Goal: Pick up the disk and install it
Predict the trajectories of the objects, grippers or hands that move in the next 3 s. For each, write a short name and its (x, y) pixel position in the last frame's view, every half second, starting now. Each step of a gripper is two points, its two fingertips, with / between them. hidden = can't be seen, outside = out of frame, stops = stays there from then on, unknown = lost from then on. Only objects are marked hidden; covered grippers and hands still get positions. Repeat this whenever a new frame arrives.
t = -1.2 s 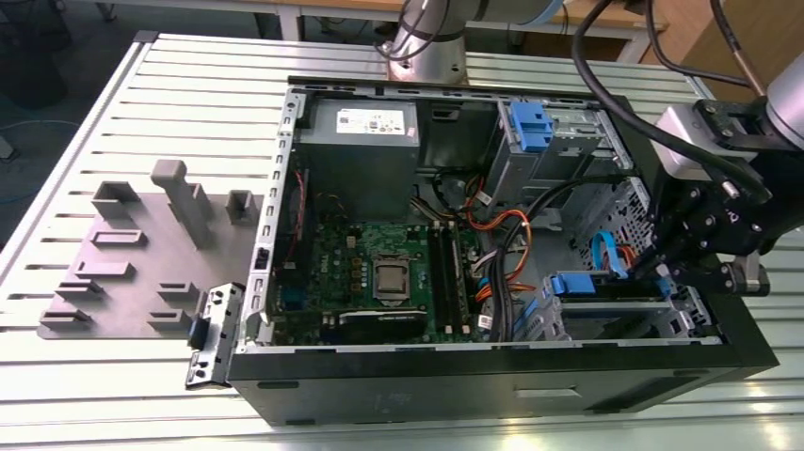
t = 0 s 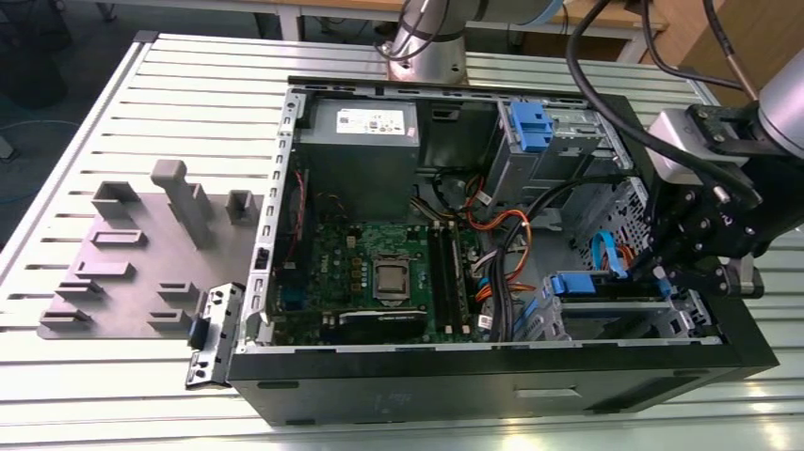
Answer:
robot gripper: (628, 271)/(632, 277) (627, 271)/(631, 278) (626, 271)/(630, 279) (626, 272)/(629, 279) (626, 273)/(629, 279) (631, 266)/(635, 275) (639, 254)/(644, 267)

